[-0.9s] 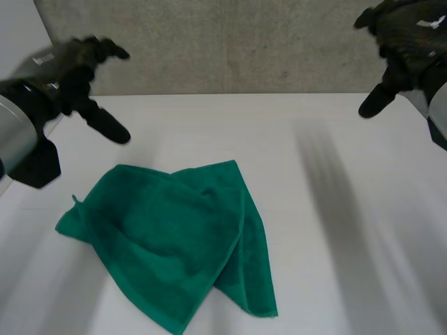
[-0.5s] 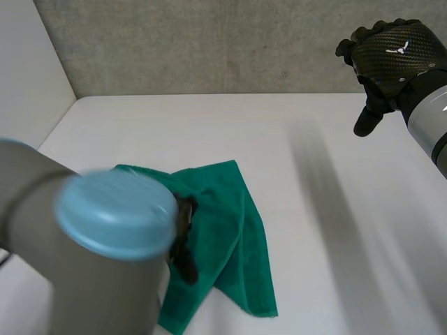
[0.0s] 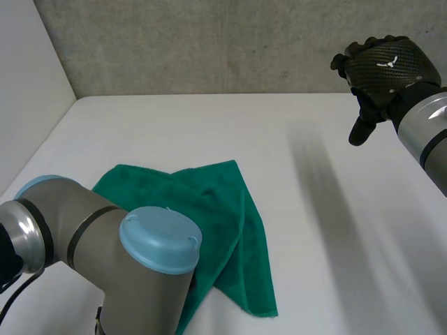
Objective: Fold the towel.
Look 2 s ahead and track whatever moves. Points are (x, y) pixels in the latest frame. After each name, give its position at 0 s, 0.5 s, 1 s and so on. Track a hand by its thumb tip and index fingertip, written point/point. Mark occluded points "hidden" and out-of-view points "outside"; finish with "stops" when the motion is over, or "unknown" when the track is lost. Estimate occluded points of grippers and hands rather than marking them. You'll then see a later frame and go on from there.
green towel: (180, 234) (180, 234) (182, 231) (193, 213) (159, 170)
left hand: (189, 289)/(186, 232) (192, 285)/(192, 238) (195, 285)/(196, 257) (125, 169)/(126, 151) (85, 46)/(89, 31)
right hand: (353, 142)/(332, 68) (354, 143)/(334, 69) (352, 149)/(332, 77) (314, 193)/(311, 133) (201, 257)/(209, 192)

